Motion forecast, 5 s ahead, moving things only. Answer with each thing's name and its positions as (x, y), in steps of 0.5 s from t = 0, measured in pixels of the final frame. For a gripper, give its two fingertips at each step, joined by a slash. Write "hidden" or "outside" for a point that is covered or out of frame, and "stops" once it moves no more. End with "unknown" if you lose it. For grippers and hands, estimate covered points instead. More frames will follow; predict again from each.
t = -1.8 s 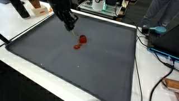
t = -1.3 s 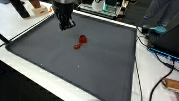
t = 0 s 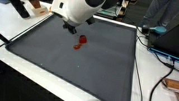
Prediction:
thin wooden stick: hidden hidden hidden hidden hidden hidden (70, 31) (74, 30) (76, 27) (79, 25) (80, 24)
gripper: (65, 26)/(66, 27) (68, 27)/(68, 28) (69, 28)/(70, 29) (68, 28)/(69, 30) (67, 28)/(68, 30) (67, 28)/(68, 30) (68, 28)/(69, 29) (71, 26)/(73, 27) (73, 23)/(75, 23) (76, 20)/(77, 20) (77, 19)/(79, 19)

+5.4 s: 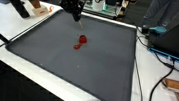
thin wooden stick: (80, 23) (80, 24) (80, 24) (81, 26) (80, 29) (80, 31) (80, 33) (81, 35) (81, 36) (81, 36) (79, 35)
gripper: (77, 19)/(79, 19) (77, 19)/(79, 19) (76, 19)/(78, 20) (77, 22)/(79, 22) (77, 26)/(79, 26) (78, 29)/(79, 29) (77, 31)/(79, 31) (77, 32)/(79, 32) (78, 33)/(79, 33) (78, 33)/(79, 33) (76, 33)/(78, 33)

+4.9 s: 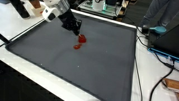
thin wooden stick: (80, 36) (77, 34) (75, 30) (73, 26) (74, 23) (74, 23) (76, 23) (80, 21) (84, 23) (84, 26) (85, 30)
gripper: (77, 33)/(78, 33) (74, 31)/(76, 31) (71, 27)/(73, 27) (69, 22)/(71, 21) (70, 19)/(72, 19) (70, 19)/(72, 18) (72, 19)/(74, 18) (75, 18)/(76, 16) (78, 21)/(80, 19) (80, 26)/(81, 24) (80, 29)/(81, 27)

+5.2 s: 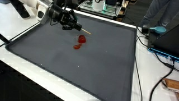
thin wooden stick: (85, 31) (85, 33) (84, 35) (83, 35) (80, 34) (77, 32) (73, 31) (69, 32) (68, 33) (68, 33) (65, 34)
gripper: (81, 30)/(82, 28) (80, 32)/(81, 31) (79, 34)/(80, 32) (78, 34)/(79, 32) (75, 33)/(76, 32) (72, 29)/(73, 28) (68, 28)/(70, 27) (65, 29)/(66, 28) (64, 30)/(66, 29) (64, 29)/(66, 29) (62, 30)/(64, 30)

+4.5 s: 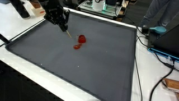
thin wooden stick: (68, 33) (65, 34) (63, 33) (62, 31) (63, 29) hidden hidden hidden hidden hidden hidden
gripper: (64, 29)/(66, 29) (62, 30)/(64, 30) (59, 29)/(61, 30) (61, 27)/(62, 28) (64, 24)/(65, 26) (66, 26)/(67, 28) (67, 27)/(68, 29) (68, 29)/(69, 30) (67, 30)/(68, 31) (65, 30)/(66, 31) (60, 31)/(61, 33)

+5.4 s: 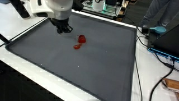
thin wooden stick: (62, 34) (65, 32) (67, 31) (69, 29) (70, 28) (70, 28) (70, 28) (70, 29) (71, 30) (74, 31) (77, 32)
gripper: (59, 31)/(61, 32) (62, 29)/(64, 29) (64, 27)/(66, 27) (66, 25)/(68, 25) (66, 24)/(68, 24) (66, 24)/(68, 24) (66, 24)/(68, 24) (66, 24)/(68, 24) (67, 27)/(69, 27) (70, 28)/(72, 28) (73, 29)/(75, 28)

